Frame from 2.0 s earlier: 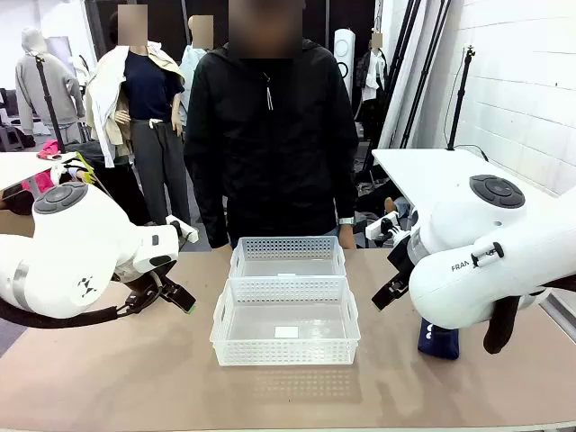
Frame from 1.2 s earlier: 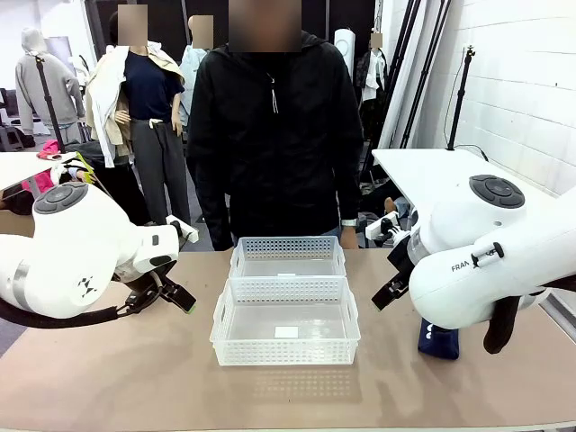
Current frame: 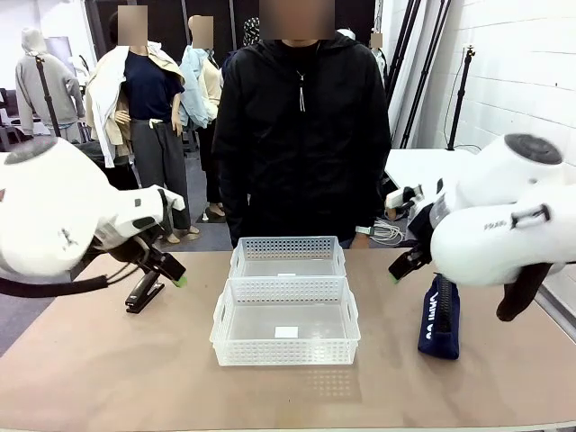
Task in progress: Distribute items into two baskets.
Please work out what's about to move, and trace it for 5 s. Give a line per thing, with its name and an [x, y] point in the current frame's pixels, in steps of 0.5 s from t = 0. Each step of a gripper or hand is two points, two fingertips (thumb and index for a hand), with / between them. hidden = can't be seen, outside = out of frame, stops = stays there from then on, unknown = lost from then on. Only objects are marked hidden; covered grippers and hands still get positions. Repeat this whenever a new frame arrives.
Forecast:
hand on the right: [350, 259]/[354, 270] [353, 259]/[356, 270] [353, 259]/[356, 270] [353, 259]/[356, 270] [347, 238]/[354, 243] [385, 211]/[414, 220] [386, 225]/[419, 242] [380, 220]/[413, 235] [381, 221]/[414, 235] [385, 223]/[418, 238] [389, 225]/[422, 241]
robot's left gripper: [182, 282]/[152, 269] [123, 242]/[98, 234] [73, 214]/[53, 217] [45, 217]/[30, 226] stops
robot's right gripper: [424, 261]/[393, 278] [466, 222]/[433, 229] [520, 206]/[493, 204] [544, 229]/[527, 226] [551, 225]/[535, 221] [548, 226]/[531, 223] [549, 227]/[532, 224] [549, 227]/[532, 224] [542, 226]/[524, 223] [500, 221]/[471, 210] [484, 241]/[443, 228]

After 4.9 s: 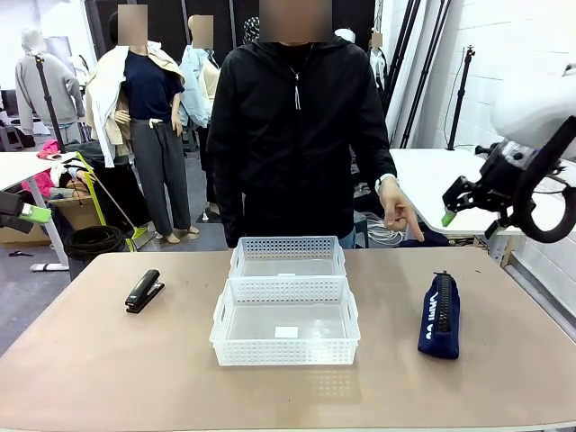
navy CAMPUS pencil case: [439, 316] [439, 316] [439, 316] [439, 316] [439, 316] [439, 316] [439, 316] [439, 316] [441, 316] [447, 318] [456, 316]
hand on the right: [389, 225]/[422, 240] [388, 225]/[421, 242] [388, 226]/[420, 244] [387, 227]/[418, 245] [387, 228]/[418, 246] [387, 229]/[418, 246] [387, 229]/[418, 247] [387, 229]/[418, 247] [386, 229]/[414, 246] [376, 230]/[393, 246] [352, 245]/[361, 255]
robot's right gripper: [486, 236]/[446, 223] [483, 257]/[440, 244] [479, 275]/[436, 264] [476, 298]/[433, 285] [471, 315]/[428, 302] [464, 322]/[422, 309] [465, 322]/[423, 309] [464, 321]/[423, 309] [457, 322]/[431, 314] [450, 320]/[445, 319] [456, 318]/[453, 318]

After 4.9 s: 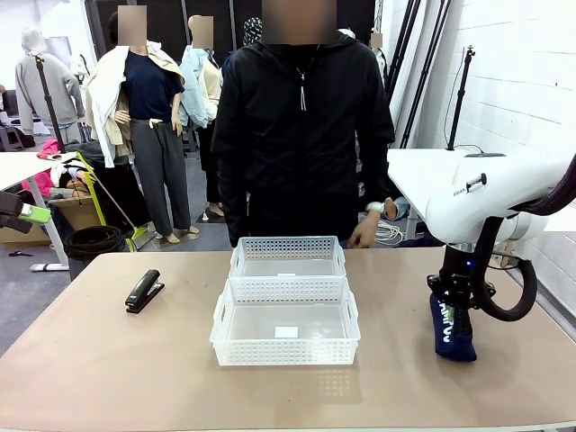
navy CAMPUS pencil case: [452, 320] [471, 301] [491, 285] [511, 269] [531, 253] stops
hand on the left: outside outside outside outside outside outside [308, 148]/[305, 153] [307, 171]/[291, 182] [305, 193]/[284, 209] [302, 194]/[284, 211] [298, 194]/[281, 211]
hand on the right: [351, 243]/[361, 252] [354, 255]/[359, 266] [353, 256]/[358, 266] [352, 256]/[357, 267] [352, 257]/[356, 268] [352, 257]/[357, 268] [353, 257]/[357, 267] [352, 256]/[357, 267] [350, 256]/[355, 266] [347, 256]/[353, 266] [342, 253]/[347, 264]
robot's right gripper: [454, 320]/[451, 320] [472, 301]/[470, 301] [502, 261]/[499, 262] [539, 260]/[536, 261] stops

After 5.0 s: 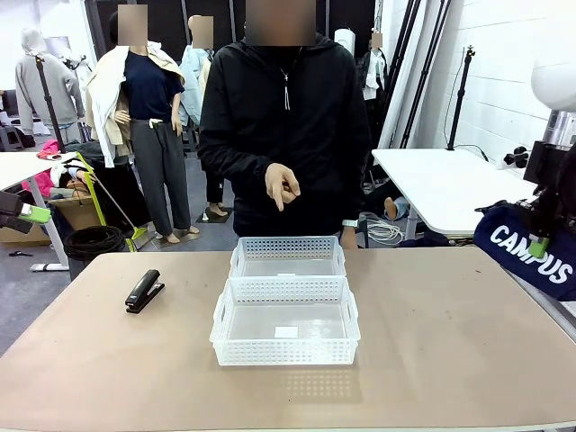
navy CAMPUS pencil case: [530, 251] [517, 229] [493, 217] [455, 217] [419, 220] [393, 223] [380, 226] [374, 228] [367, 230] stops
hand on the left: [298, 194]/[281, 211] [297, 195]/[280, 211] [297, 197]/[280, 214] [299, 200]/[283, 216] [300, 201]/[284, 217] [300, 202]/[284, 218] [300, 198]/[284, 209] [301, 192]/[286, 193] [302, 185]/[287, 177] stops
robot's right gripper: [540, 256]/[538, 256] [527, 231]/[525, 232] [492, 215]/[491, 216] [453, 221]/[452, 222] [422, 221]/[421, 221] [394, 226]/[393, 227] [376, 231]/[375, 231] [365, 234]/[364, 234] stops

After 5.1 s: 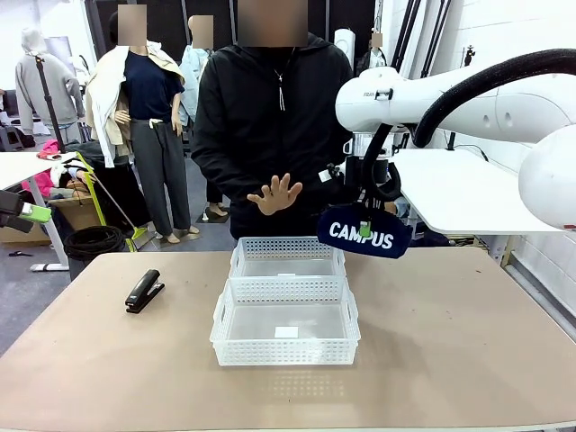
navy CAMPUS pencil case: [364, 231] [364, 231] [364, 231] [364, 231] [365, 230] [367, 228] [373, 228] [393, 236] [409, 256] [400, 261] [357, 274]
hand on the left: [301, 185]/[288, 174] [302, 183]/[290, 174] [299, 200]/[283, 205] [296, 217]/[277, 236] [294, 226]/[273, 254] stops
robot's right gripper: [365, 234]/[365, 235] [365, 234]/[365, 235] [365, 234]/[365, 235] [365, 234]/[365, 235] [365, 234]/[365, 235] [366, 234]/[365, 235] [374, 230]/[373, 230] [394, 240]/[394, 241] [410, 259]/[410, 260] [401, 265]/[401, 266] [359, 278]/[359, 279]

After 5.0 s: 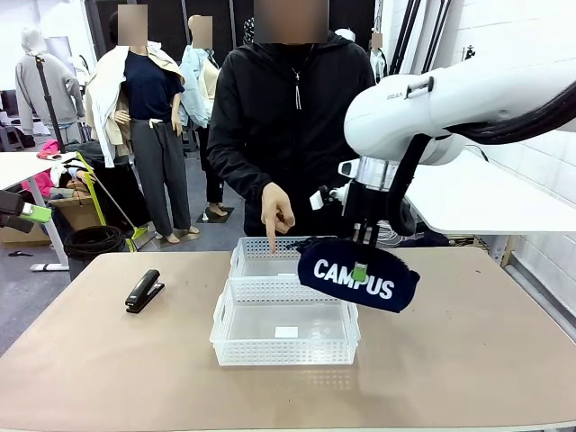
navy CAMPUS pencil case: [357, 274] [328, 271] [303, 276] [294, 289] [294, 304] [295, 313] [296, 318] [296, 325] stops
robot's right gripper: [359, 278]/[359, 279] [331, 273]/[330, 274] [302, 277]/[302, 278] [297, 291]/[297, 293] [297, 311]/[296, 312] [296, 320]/[296, 321] [296, 321]/[295, 323] [296, 315]/[295, 326] [296, 294]/[294, 314] [297, 289]/[295, 310] [297, 289]/[295, 310]

